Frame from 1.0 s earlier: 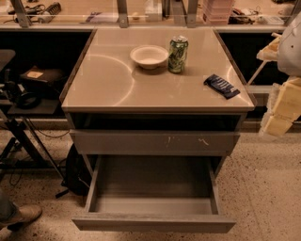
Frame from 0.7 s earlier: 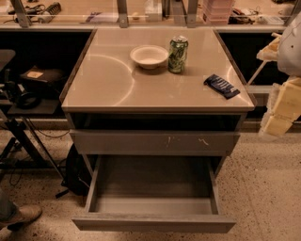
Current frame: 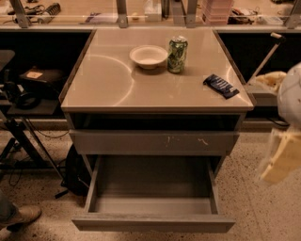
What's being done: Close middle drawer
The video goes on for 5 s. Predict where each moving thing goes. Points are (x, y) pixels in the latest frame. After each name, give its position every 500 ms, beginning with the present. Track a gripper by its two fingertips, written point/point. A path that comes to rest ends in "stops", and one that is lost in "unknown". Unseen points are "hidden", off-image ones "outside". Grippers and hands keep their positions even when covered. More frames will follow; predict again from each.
robot gripper: (250, 82)/(259, 181) (233, 116)/(228, 220) (215, 159)/(205, 239) (218, 169)/(208, 239) (220, 175)/(210, 239) (220, 196)/(211, 239) (222, 204)/(213, 239) (220, 215)/(212, 239) (221, 228)/(213, 239) (222, 233)/(213, 239) (222, 231)/(213, 239)

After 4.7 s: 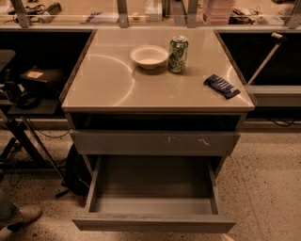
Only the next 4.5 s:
grey drawer: (154, 195) (154, 192) (154, 189) (154, 186) (154, 181) (154, 177) (154, 176) (154, 173) (154, 165) (154, 158)
robot gripper: (222, 234)/(214, 239) (222, 229)/(212, 239) (221, 225)/(211, 239) (215, 219)/(205, 239) (199, 211)/(188, 239) (188, 206)/(177, 239) (190, 204)/(179, 239) (191, 200)/(180, 239) (185, 190)/(173, 232) (176, 179)/(165, 221)

